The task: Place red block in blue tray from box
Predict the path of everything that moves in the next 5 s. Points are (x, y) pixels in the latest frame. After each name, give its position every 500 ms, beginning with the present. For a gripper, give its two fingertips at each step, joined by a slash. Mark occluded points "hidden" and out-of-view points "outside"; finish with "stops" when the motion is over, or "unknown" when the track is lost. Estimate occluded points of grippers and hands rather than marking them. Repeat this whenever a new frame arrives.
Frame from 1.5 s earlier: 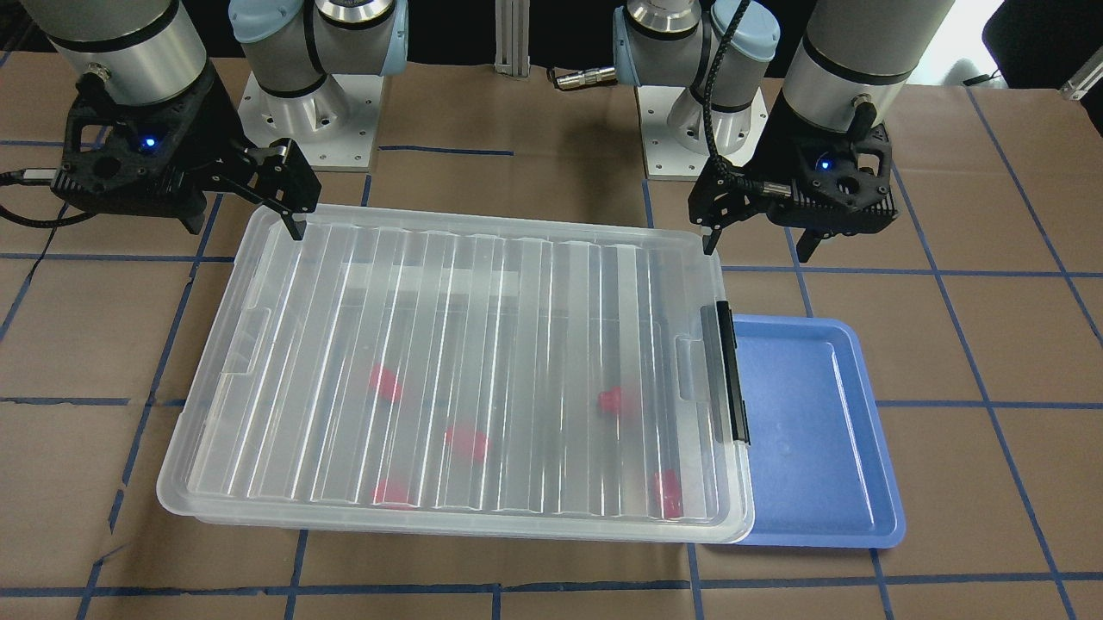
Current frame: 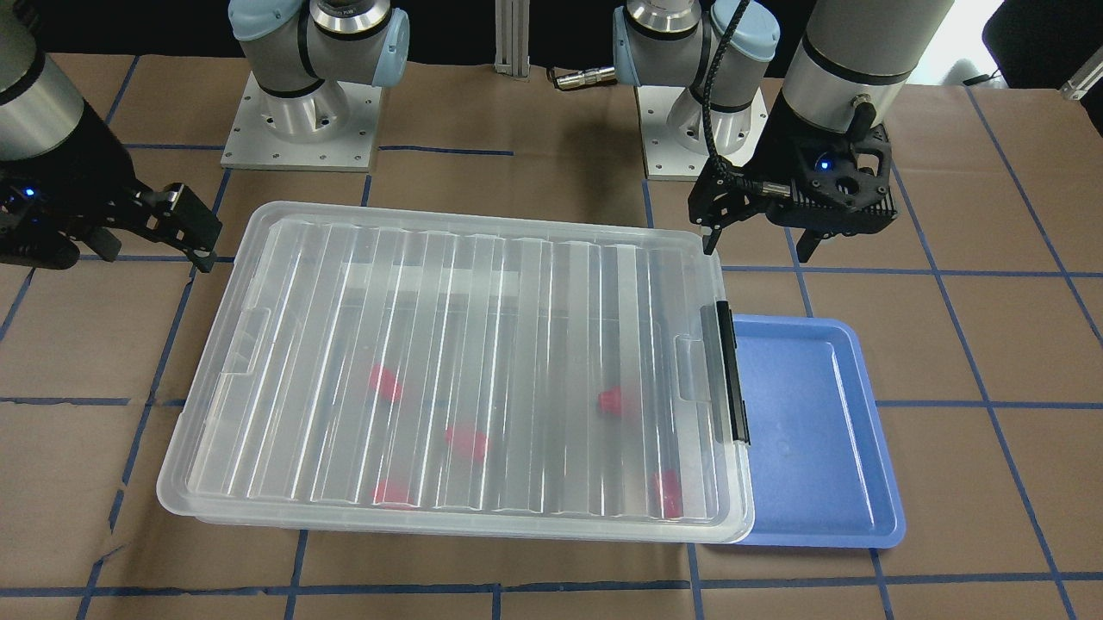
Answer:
clear plastic box lid: (469, 365) (469, 365) (469, 365) (462, 365) (440, 364) (413, 363) (376, 360) (338, 358) (302, 355) (283, 353) (280, 353)
robot's left gripper: (796, 257)/(710, 250) (796, 257)/(710, 250) (796, 257)/(710, 250) (795, 257)/(710, 250) (795, 257)/(709, 250) (795, 257)/(709, 250) (792, 263)/(706, 251) (785, 284)/(705, 252) (775, 299)/(710, 247) (747, 310)/(713, 244) (711, 330)/(700, 262)
robot's right gripper: (210, 265)/(122, 255) (215, 311)/(136, 301) (234, 318)/(159, 310) (238, 313)/(162, 309) (221, 312)/(143, 314) (181, 317)/(101, 319) (138, 314)/(57, 314) (105, 309)/(26, 307) (70, 307)/outside (41, 301)/outside (21, 291)/outside

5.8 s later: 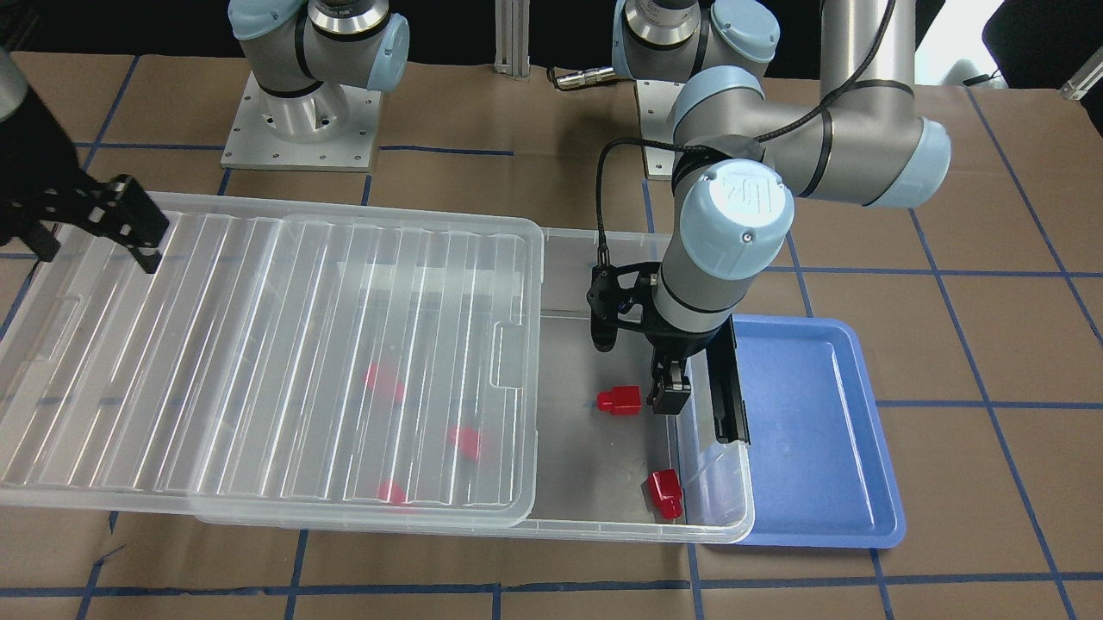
red block: (619, 401) (619, 401) (623, 395) (628, 388) (632, 381) (670, 351) (715, 328) (777, 341) (823, 360) (797, 410) (794, 430)
robot's left gripper: (651, 405)/(649, 341) (637, 420)/(635, 361) (628, 423)/(627, 369) (627, 412)/(626, 390) (640, 399)/(639, 375) (665, 349)/(664, 322) (746, 345)/(743, 318) (846, 350)/(841, 322) (837, 377)/(833, 352) (804, 425)/(802, 403) (805, 438)/(802, 409)
robot's right gripper: (186, 262)/(91, 250) (277, 247)/(183, 239) (301, 243)/(209, 237) (302, 241)/(210, 234) (302, 241)/(211, 234) (300, 244)/(209, 237) (223, 262)/(132, 251) (83, 271)/outside outside outside outside

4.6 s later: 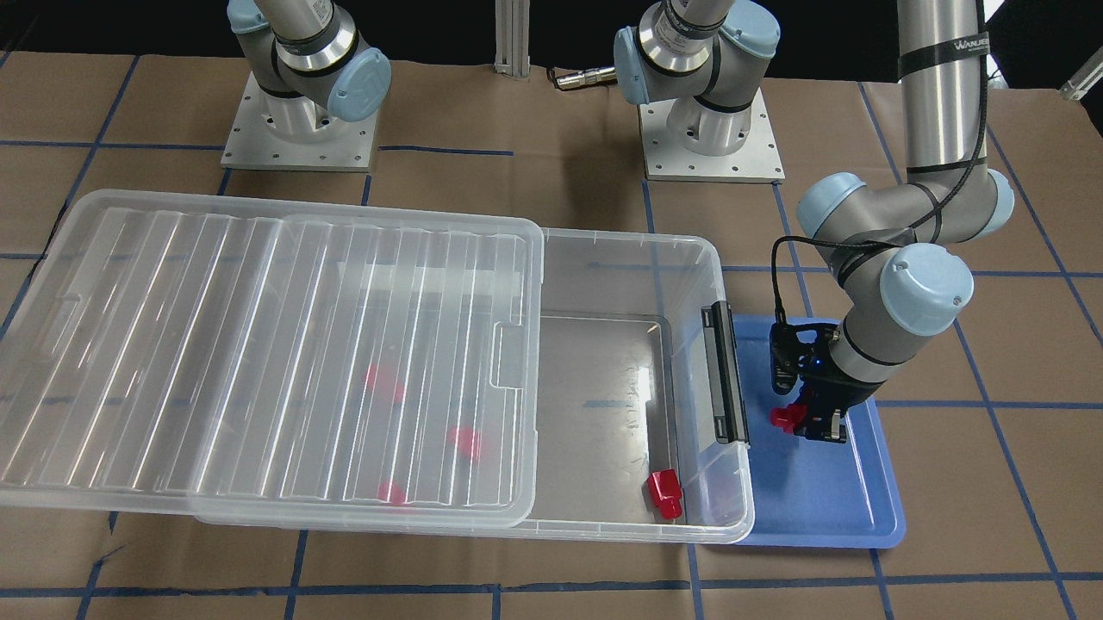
clear plastic box lid: (276, 353) (276, 353) (298, 353) (326, 355) (358, 357) (390, 360) (413, 361) (436, 362) (454, 363) (469, 363) (469, 363)
robot's left gripper: (802, 430)/(800, 409) (808, 439)/(804, 403) (851, 403)/(838, 336) (891, 322)/(874, 246) (851, 303)/(817, 228) (814, 288)/(744, 233) (827, 265)/(736, 245) (832, 254)/(741, 246) (827, 222)/(739, 215) (804, 224)/(719, 214) (791, 224)/(707, 211)
robot's right gripper: outside (1, 318)/outside (32, 317)/outside (74, 310)/(1, 305) (102, 314)/(27, 312) (134, 319)/(58, 320) (159, 321)/(84, 325) (186, 322)/(113, 329) (213, 323)/(140, 332) (179, 303)/(97, 310) (211, 263)/(121, 265)

